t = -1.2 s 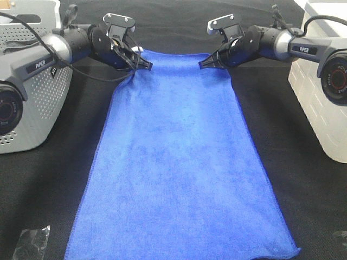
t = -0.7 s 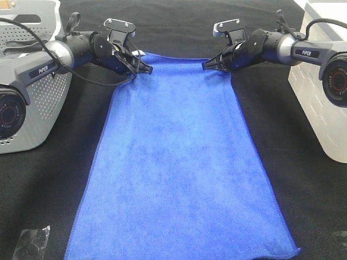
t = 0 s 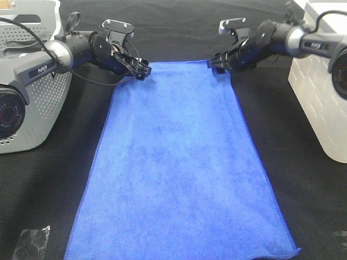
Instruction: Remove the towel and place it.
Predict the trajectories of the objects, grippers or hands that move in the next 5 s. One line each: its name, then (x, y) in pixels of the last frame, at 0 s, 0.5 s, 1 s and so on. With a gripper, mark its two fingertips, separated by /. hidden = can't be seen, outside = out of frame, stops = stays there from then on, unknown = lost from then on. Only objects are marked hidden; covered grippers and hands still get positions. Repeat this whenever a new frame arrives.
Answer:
left gripper: (123, 67)/(145, 68) (108, 54)/(139, 60) (91, 31)/(129, 36) outside outside outside outside outside outside outside outside
right gripper: (213, 62)/(239, 63) (217, 58)/(242, 57) (230, 39)/(259, 40) outside outside outside outside outside outside outside outside

